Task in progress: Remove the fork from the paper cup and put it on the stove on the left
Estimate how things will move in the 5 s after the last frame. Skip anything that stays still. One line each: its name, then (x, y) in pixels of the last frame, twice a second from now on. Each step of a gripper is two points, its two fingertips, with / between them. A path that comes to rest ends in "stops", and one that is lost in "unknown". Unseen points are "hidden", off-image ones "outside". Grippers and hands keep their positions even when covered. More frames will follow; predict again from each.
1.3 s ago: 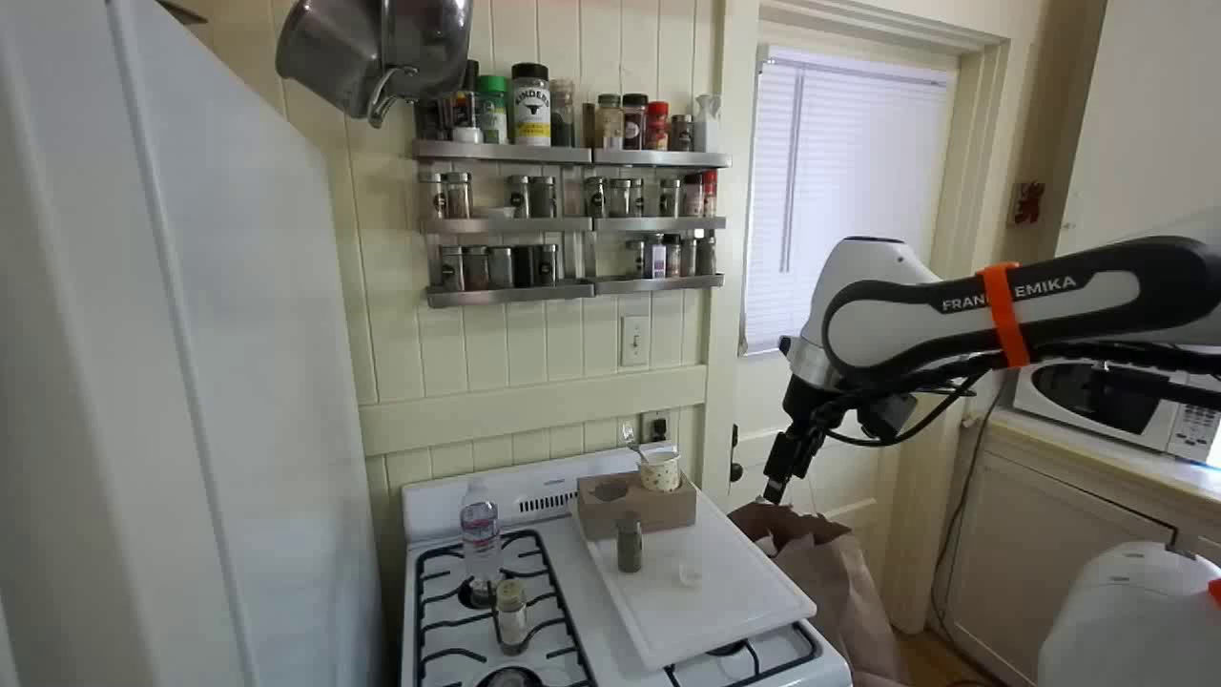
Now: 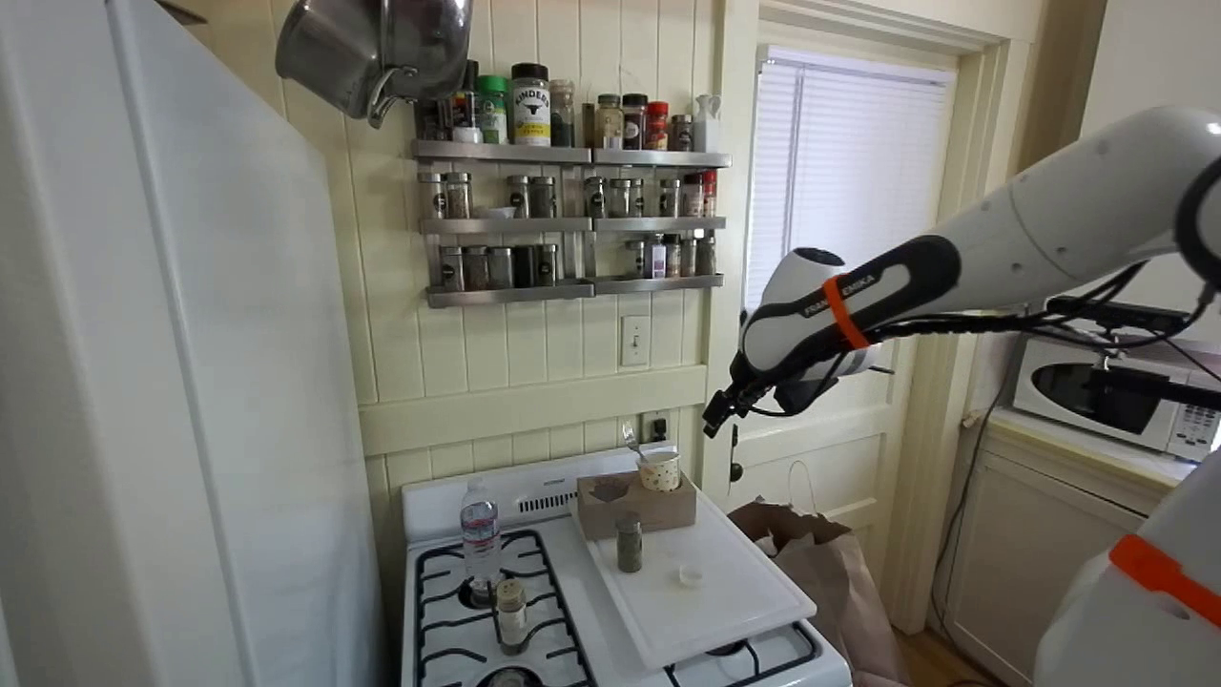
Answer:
metal fork: (645, 458) (645, 458) (645, 458) (645, 458) (645, 458) (645, 458) (645, 458) (645, 458) (642, 455) (631, 433) (606, 397)
gripper: (738, 416)/(710, 435) (725, 413)/(697, 433) (698, 418)/(670, 435) (685, 441)/(657, 451) (665, 442)/(646, 447) (656, 453)/(642, 457) (659, 464)/(649, 467) (660, 469)/(649, 472) (652, 469)/(649, 471) (636, 448)/(632, 450) (617, 393)/(614, 395)

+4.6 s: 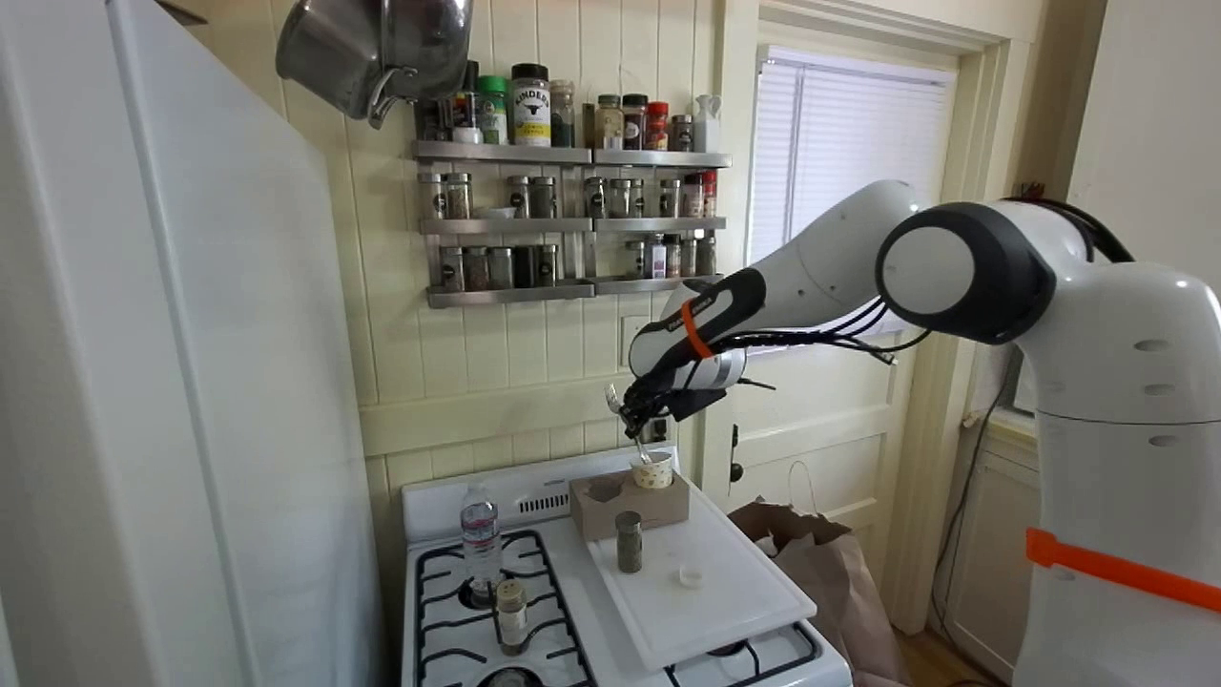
metal fork: (628, 427) (601, 390) (578, 434) (562, 468) (545, 535) (560, 582) (554, 609) (549, 636) (538, 659) (523, 676) (512, 684)
gripper: (633, 436)/(630, 438) (607, 396)/(604, 398) (570, 457)/(568, 459) (576, 469)/(574, 471) (546, 558)/(546, 561) (570, 582)/(571, 585) (593, 636)/(595, 640) (586, 631)/(588, 635) (550, 658)/(552, 662) (532, 672)/(533, 676) outside

